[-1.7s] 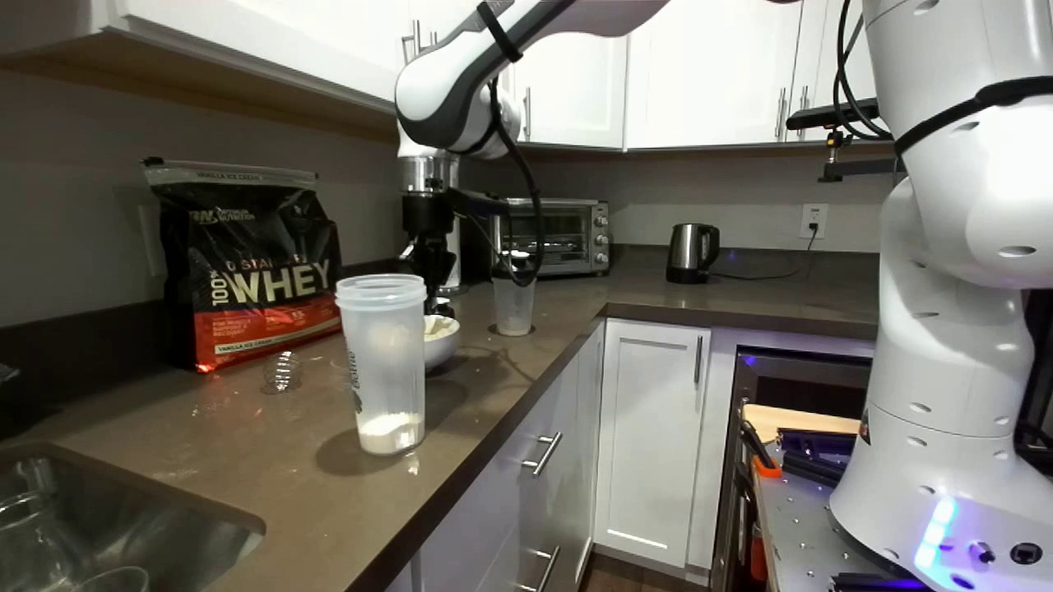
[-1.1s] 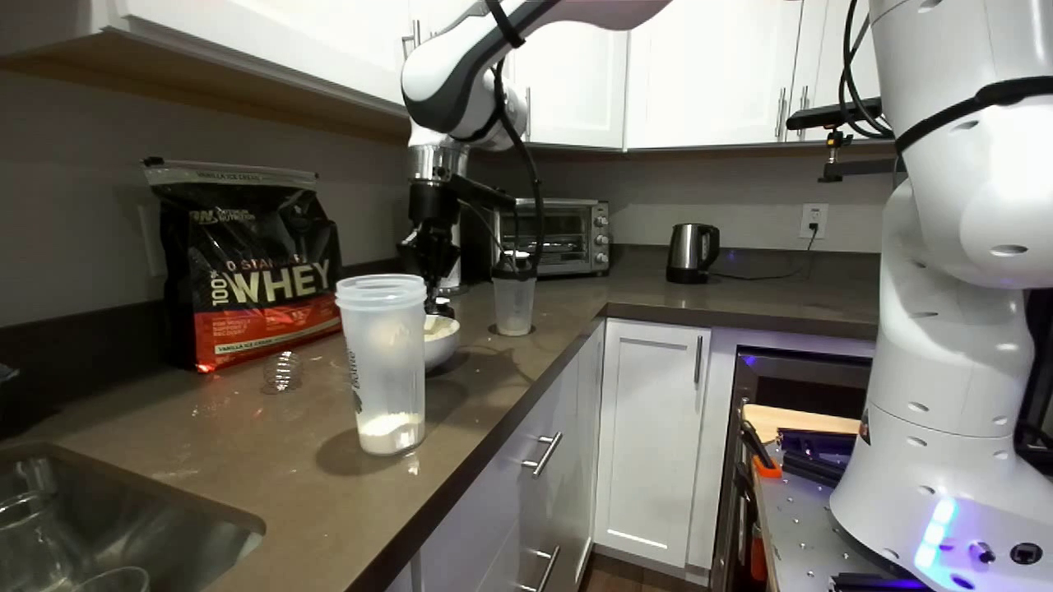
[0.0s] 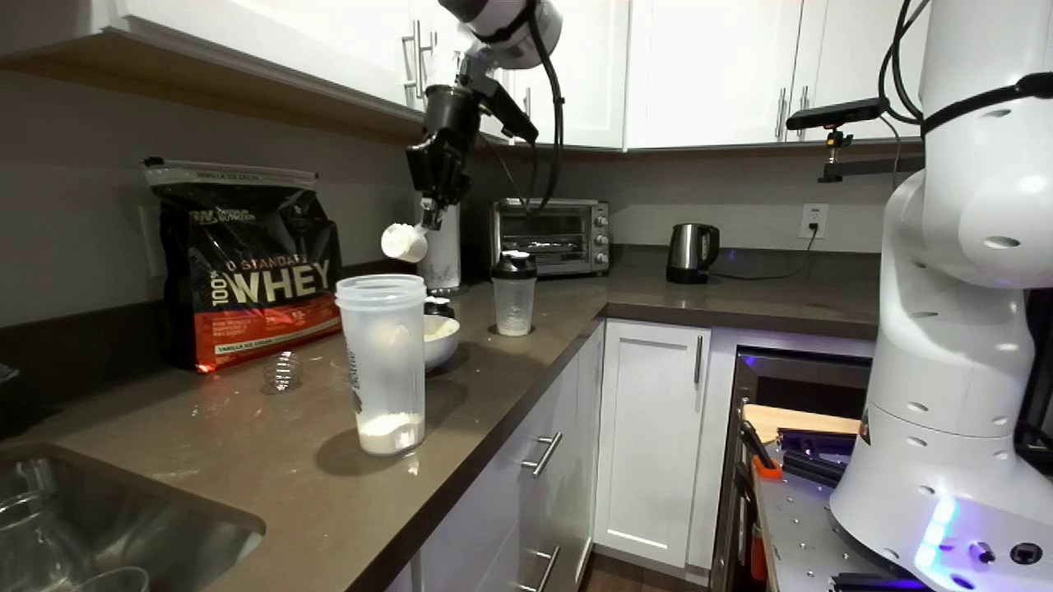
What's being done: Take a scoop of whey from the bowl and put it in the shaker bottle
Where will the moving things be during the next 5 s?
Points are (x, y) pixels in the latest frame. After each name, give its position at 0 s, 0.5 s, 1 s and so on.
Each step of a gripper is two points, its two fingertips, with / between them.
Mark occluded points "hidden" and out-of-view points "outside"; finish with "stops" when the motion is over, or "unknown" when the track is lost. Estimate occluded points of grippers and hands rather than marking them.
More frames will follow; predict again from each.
translucent plastic scoop: (408, 240) (394, 220) (381, 218) (372, 218) (380, 222) (383, 219) (376, 220) (379, 242) (378, 245) (374, 242) (372, 233)
gripper: (432, 230)/(431, 230) (421, 210)/(420, 209) (407, 204)/(406, 203) (404, 210)/(403, 209) (415, 213)/(414, 212) (418, 210)/(417, 209) (412, 210)/(411, 210) (415, 234)/(414, 234) (416, 241)/(415, 241) (412, 232)/(411, 232) (412, 224)/(411, 224)

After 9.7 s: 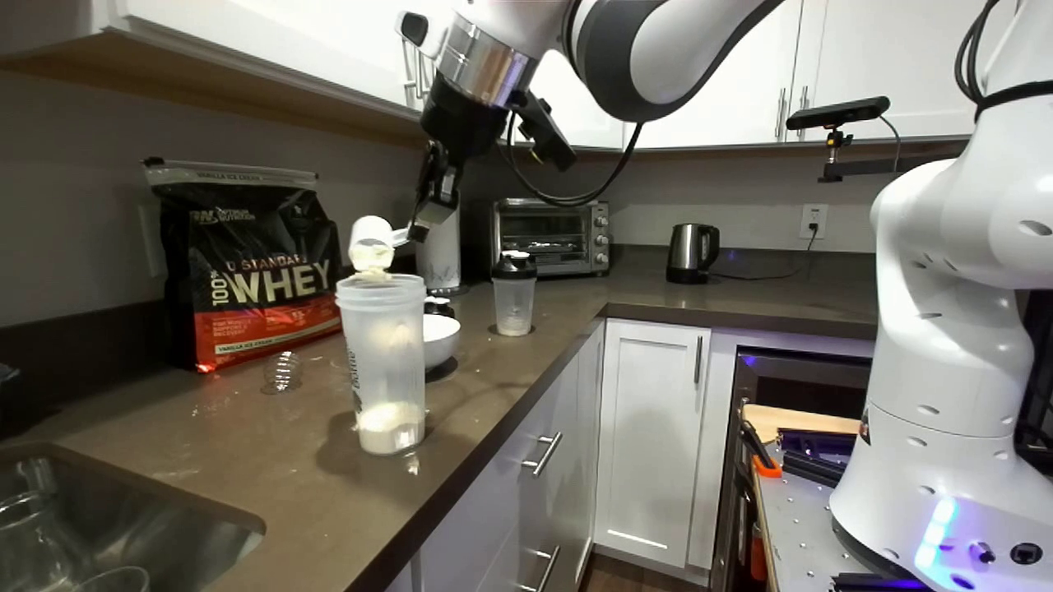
translucent plastic scoop: (377, 242) (378, 241) (379, 240) (379, 240) (378, 237) (378, 236) (378, 239) (390, 249) (403, 250) (404, 276) (406, 297)
gripper: (414, 236)/(414, 238) (415, 233)/(415, 235) (418, 234)/(418, 236) (417, 235)/(417, 236) (416, 235)/(416, 237) (414, 226)/(414, 228) (415, 235)/(415, 237) (424, 246)/(424, 248) (435, 242)/(434, 244) (436, 272)/(436, 274) (436, 299)/(435, 301)

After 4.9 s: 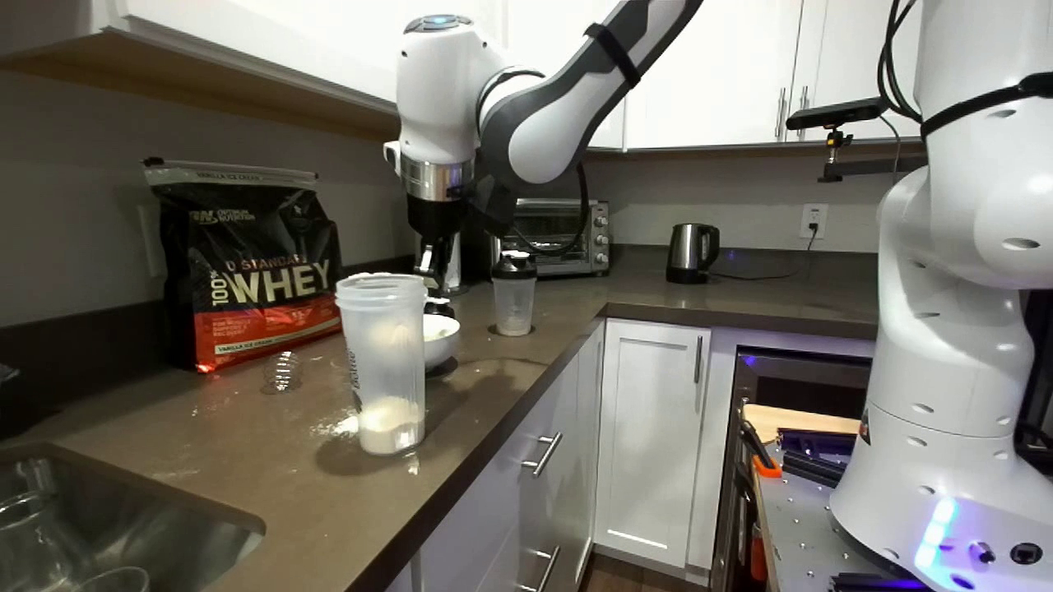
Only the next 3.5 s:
translucent plastic scoop: (405, 294) (408, 306) (411, 317) (413, 327) stops
gripper: (436, 293)/(435, 295) (432, 311)/(431, 313) (433, 312)/(433, 314) (436, 313)/(436, 315) (441, 324)/(441, 327) (439, 306)/(437, 325) (440, 291)/(437, 318) (445, 279)/(443, 302)

